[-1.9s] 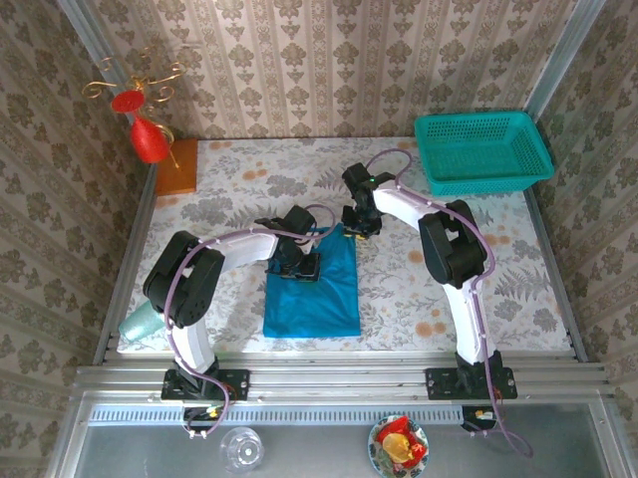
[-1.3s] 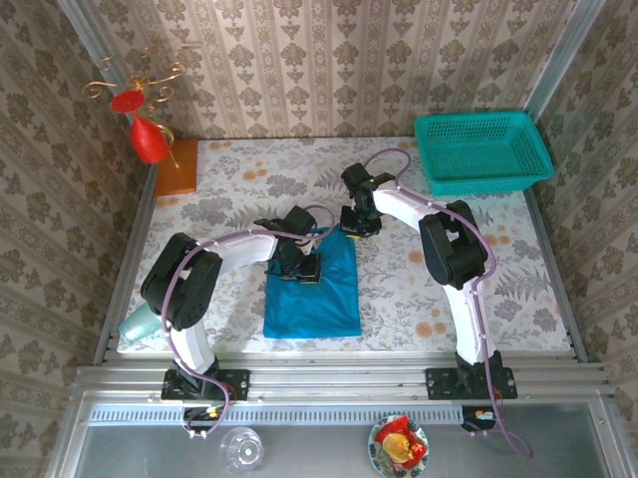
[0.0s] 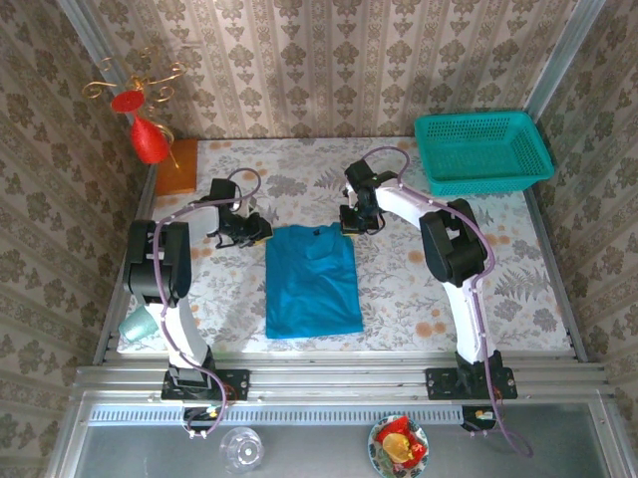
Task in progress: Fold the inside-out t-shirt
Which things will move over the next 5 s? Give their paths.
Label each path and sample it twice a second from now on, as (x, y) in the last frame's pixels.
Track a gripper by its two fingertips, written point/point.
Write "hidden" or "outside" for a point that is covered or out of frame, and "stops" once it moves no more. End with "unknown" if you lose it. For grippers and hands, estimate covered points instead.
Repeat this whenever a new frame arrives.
blue t-shirt: (312, 282) (313, 282) (313, 283) (312, 283) (312, 283) (312, 284) (314, 253) (315, 223) (322, 196) (324, 218) (312, 272)
robot's left gripper: (268, 238)/(272, 235) (281, 235)/(282, 235) (277, 235)/(277, 234) (270, 235)/(278, 232) (272, 235)/(281, 233) (281, 235)/(287, 233) (286, 234)/(286, 234) (278, 200)/(279, 200) (270, 136)/(271, 136) (278, 223)/(279, 223) (271, 256)/(271, 256)
robot's right gripper: (346, 234)/(346, 234) (346, 235)/(347, 235) (347, 236)/(348, 236) (348, 237)/(348, 237) (347, 238)/(348, 238) (348, 239)/(349, 239) (348, 239)/(349, 239) (356, 204)/(357, 204) (373, 136)/(373, 136) (372, 224)/(373, 224) (362, 264)/(363, 264)

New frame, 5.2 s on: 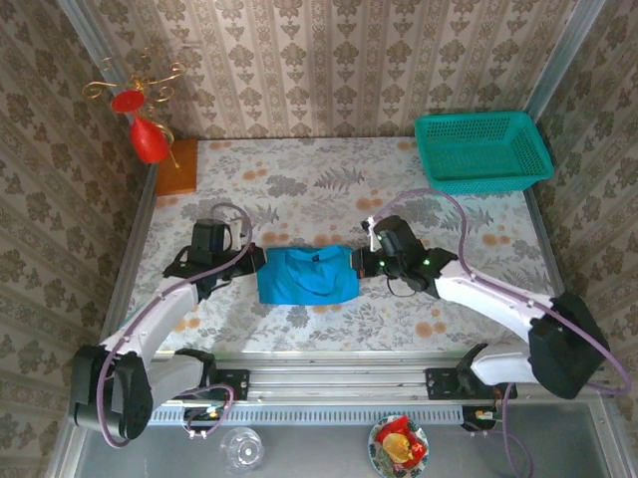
blue t-shirt: (308, 276) (301, 273) (305, 273) (307, 271) (309, 268) (311, 266) (312, 266) (312, 266) (313, 266) (315, 264) (319, 261)
robot's left gripper: (264, 256)/(264, 256) (252, 260)/(253, 260) (264, 253)/(264, 253) (267, 248)/(268, 247) (272, 237)/(273, 236) (270, 240)/(275, 238) (262, 229)/(272, 227) (287, 265)/(289, 265) (287, 261)/(288, 261) (294, 275)/(295, 275) (301, 275)/(301, 275)
robot's right gripper: (354, 258)/(354, 258) (335, 247)/(336, 247) (351, 257)/(352, 257) (353, 261)/(353, 261) (356, 262)/(356, 262) (359, 256)/(360, 256) (354, 247)/(368, 248) (306, 265)/(319, 269) (313, 264)/(324, 269) (290, 239)/(300, 244) (291, 236)/(300, 241)

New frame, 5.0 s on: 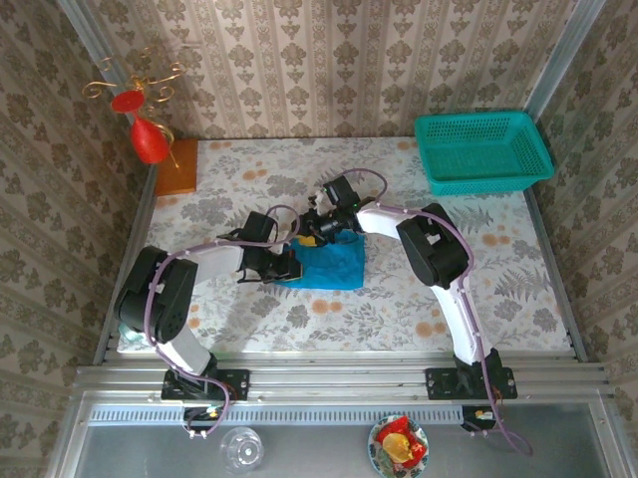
blue t-shirt: (319, 261) (317, 261) (316, 261) (316, 261) (302, 255) (280, 246) (257, 236) (219, 227) (194, 221) stops
robot's left gripper: (301, 275)/(301, 275) (269, 245)/(279, 241) (266, 260)/(277, 253) (272, 260)/(280, 255) (280, 259)/(284, 257) (272, 254)/(272, 254) (220, 228)/(221, 228) (178, 219)/(179, 219) (157, 219)/(158, 219) (136, 213)/(155, 215) (120, 198)/(155, 197)
robot's right gripper: (291, 236)/(300, 241) (310, 218)/(320, 223) (350, 256)/(368, 260) (347, 259)/(362, 263) (345, 259)/(359, 263) (350, 257)/(364, 261) (364, 248)/(378, 252) (367, 253)/(381, 256) (371, 256)/(385, 260) (372, 255)/(386, 259) (376, 252)/(390, 256)

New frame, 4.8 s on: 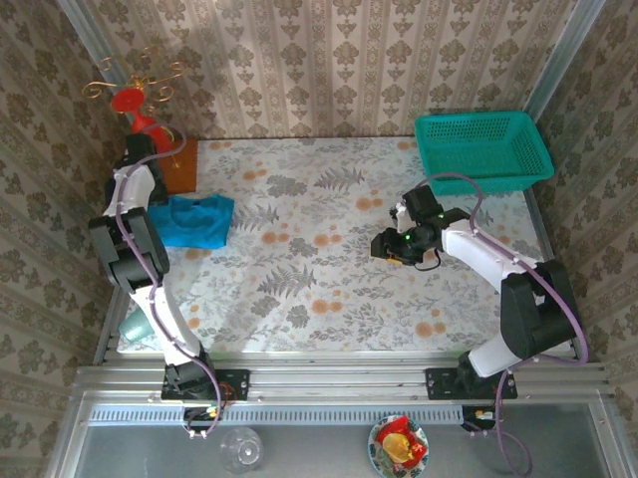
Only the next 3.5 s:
robot's left gripper: (117, 201)/(152, 202) (124, 204)/(156, 202) (129, 218)/(152, 215) (118, 200)/(149, 194) (149, 218)/(186, 209) (190, 241)/(225, 240) (194, 226)/(228, 227) (194, 224)/(229, 225)
robot's right gripper: (373, 254)/(387, 258) (377, 249)/(391, 253) (379, 257)/(393, 262) (385, 251)/(404, 256) (419, 234)/(452, 241) (445, 241)/(480, 248) (441, 221)/(475, 227) (429, 223)/(463, 225)

